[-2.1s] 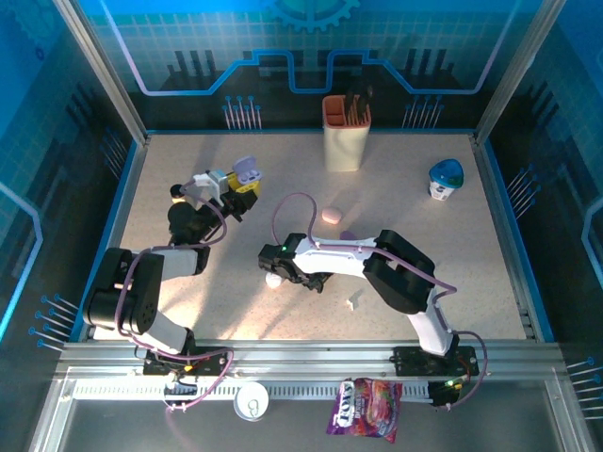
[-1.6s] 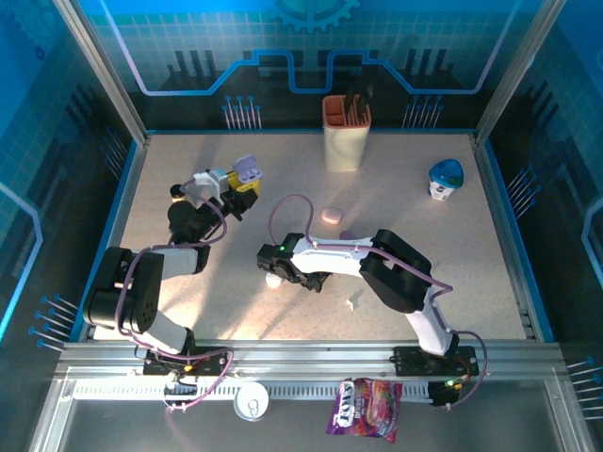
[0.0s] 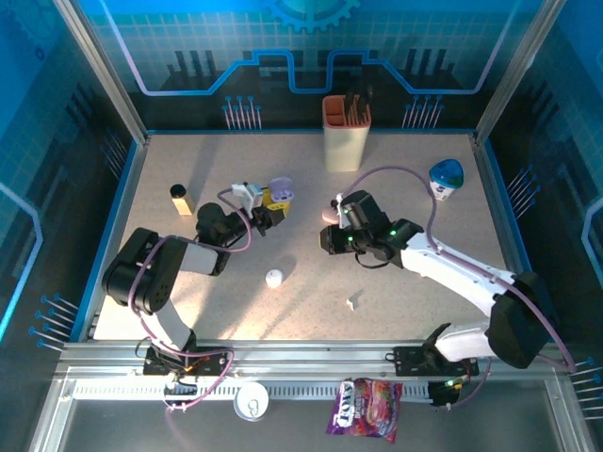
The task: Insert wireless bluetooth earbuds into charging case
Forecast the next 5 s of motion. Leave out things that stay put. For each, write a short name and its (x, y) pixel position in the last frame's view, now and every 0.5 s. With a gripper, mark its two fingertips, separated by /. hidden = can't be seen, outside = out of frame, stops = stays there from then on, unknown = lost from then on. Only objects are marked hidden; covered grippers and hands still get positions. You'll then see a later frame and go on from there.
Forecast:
lavender charging case: (281, 191) (304, 209) (306, 214) (306, 214) (306, 214) (306, 215) (307, 214) (307, 207) (308, 206) (308, 205) (328, 208)
robot's left gripper: (283, 192)/(289, 200) (305, 209)/(310, 219) (308, 212)/(313, 223) (309, 212)/(313, 223) (309, 213)/(313, 224) (309, 213)/(313, 224) (307, 213)/(312, 224) (309, 204)/(313, 213) (313, 202)/(317, 211) (314, 202)/(318, 212) (310, 198)/(319, 223)
robot's right gripper: (324, 237)/(327, 237) (310, 215)/(313, 215) (307, 212)/(310, 213) (304, 214)/(307, 214) (305, 213)/(315, 214) (308, 203)/(319, 202) (302, 204)/(314, 203) (322, 206)/(335, 213) (314, 202)/(320, 213) (314, 199)/(315, 205) (325, 204)/(327, 209)

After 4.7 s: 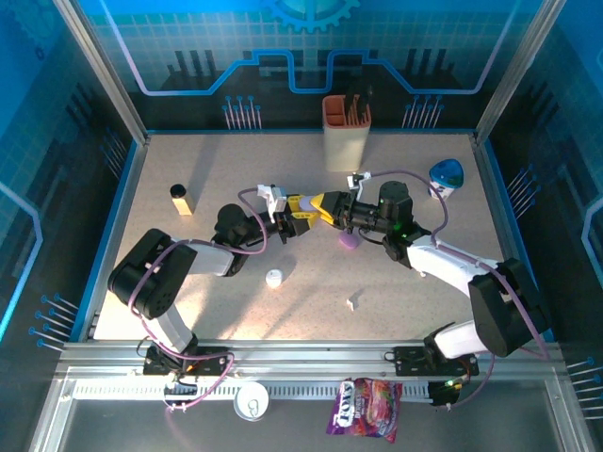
lavender charging case: (308, 204) (342, 211) (369, 231) (385, 244) (385, 247) hidden hidden hidden hidden hidden hidden
white charging case: (274, 279) (274, 279) (274, 279) (274, 279) (274, 279) (274, 279) (274, 279) (275, 278) (280, 272) (285, 266) (303, 243)
robot's left gripper: (314, 202)/(317, 212) (306, 203)/(318, 231) (305, 206)/(317, 234) (302, 207)/(315, 233) (279, 206)/(302, 219) (253, 226)/(280, 226) (256, 269)/(281, 267) (261, 278)/(286, 275) (266, 280)/(285, 277) (279, 271)/(292, 266) (302, 247)/(309, 236)
robot's right gripper: (314, 200)/(316, 204) (348, 207)/(351, 211) (386, 225)/(390, 230) (390, 233)/(401, 246) (360, 229)/(383, 230) (317, 244)/(339, 233) (325, 236)/(348, 227) (331, 239)/(354, 232) (336, 241)/(359, 234) (336, 237)/(358, 231) (318, 235)/(337, 227)

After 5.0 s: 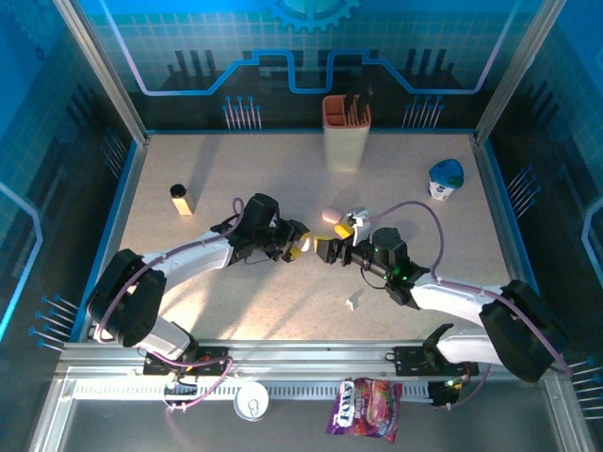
white charging case: (303, 243) (310, 234) (310, 233) (325, 223) (324, 228) (320, 236) (316, 244) (317, 234) (318, 223) (320, 216) (320, 217)
robot's left gripper: (302, 247)/(309, 236) (309, 239)/(312, 226) (310, 236)/(312, 223) (298, 231)/(306, 204) (288, 202)/(310, 218) (309, 230)/(310, 261) (315, 240)/(314, 257) (317, 244)/(316, 249) (315, 220)/(315, 224) stops
robot's right gripper: (318, 235)/(337, 227) (308, 231)/(324, 225) (309, 227)/(314, 225) (323, 220)/(327, 219) (341, 216)/(345, 213) (332, 226)/(333, 221) (319, 243)/(320, 238) (319, 247)/(321, 237) (332, 231)/(337, 212) (325, 222)/(327, 214) (325, 218)/(326, 215)

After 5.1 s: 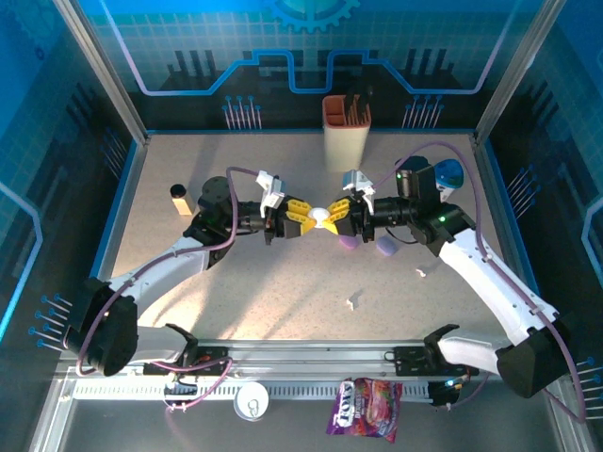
white charging case: (319, 218) (313, 219) (312, 222) (313, 223) (313, 222) (314, 218) (309, 211) (302, 219) (297, 237) stops
robot's left gripper: (315, 215)/(315, 221) (315, 221)/(315, 232) (315, 223)/(315, 231) (315, 223)/(314, 234) (314, 226)/(314, 231) (315, 222)/(315, 227) (309, 214)/(310, 218) (300, 222)/(301, 227) (295, 241)/(297, 246) stops
robot's right gripper: (325, 218)/(326, 215) (319, 220)/(319, 217) (318, 223)/(319, 220) (319, 223)/(320, 220) (319, 226)/(321, 217) (329, 202)/(341, 187) (348, 208)/(373, 199) (358, 258)/(386, 260) (348, 289)/(366, 287) (346, 296)/(356, 295) (345, 300)/(354, 299)

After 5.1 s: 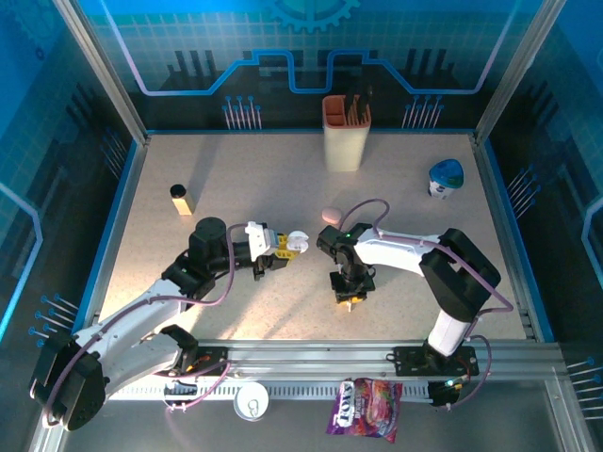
white charging case: (298, 242) (298, 242) (297, 229) (299, 218) (303, 217) (303, 218) (303, 219) (302, 219) (300, 219) (299, 215) (300, 212)
white earbud: (351, 304) (350, 302) hidden hidden hidden hidden hidden hidden hidden hidden (304, 214)
robot's left gripper: (295, 245)/(297, 250) (295, 245)/(297, 251) (295, 237)/(297, 241) (299, 221)/(302, 225) (303, 222)/(305, 226) (303, 222)/(305, 226) (303, 224)/(305, 228) (302, 224)/(305, 228) (301, 224)/(303, 227) (299, 219)/(302, 222) (300, 216)/(303, 220)
robot's right gripper: (346, 301)/(353, 300) (347, 298)/(352, 297) (342, 255)/(345, 255) (328, 221)/(331, 221) (318, 210)/(321, 209) (307, 210)/(309, 209) (304, 214)/(307, 213) (304, 215)/(306, 214) (303, 215)/(306, 213) (302, 216)/(303, 215) (296, 218)/(312, 211)

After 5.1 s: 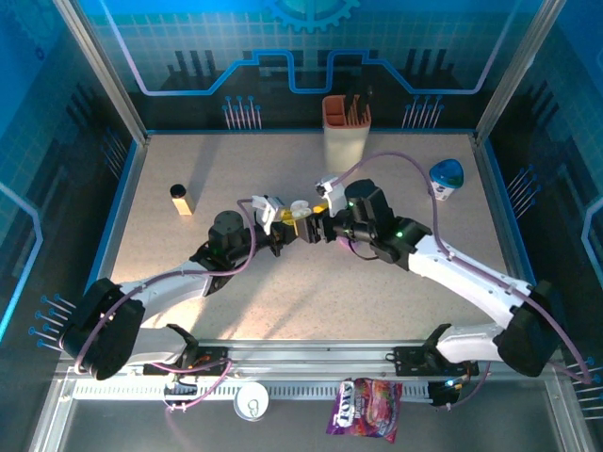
robot's right gripper: (298, 218)/(316, 209) (320, 206)/(337, 202) (314, 213)/(330, 209) (307, 219)/(324, 213) (310, 218)/(329, 211) (400, 229)/(420, 243) (419, 265)/(431, 281) (418, 263)/(428, 276) (416, 262)/(426, 273) (414, 251)/(422, 260) (416, 253)/(427, 262)

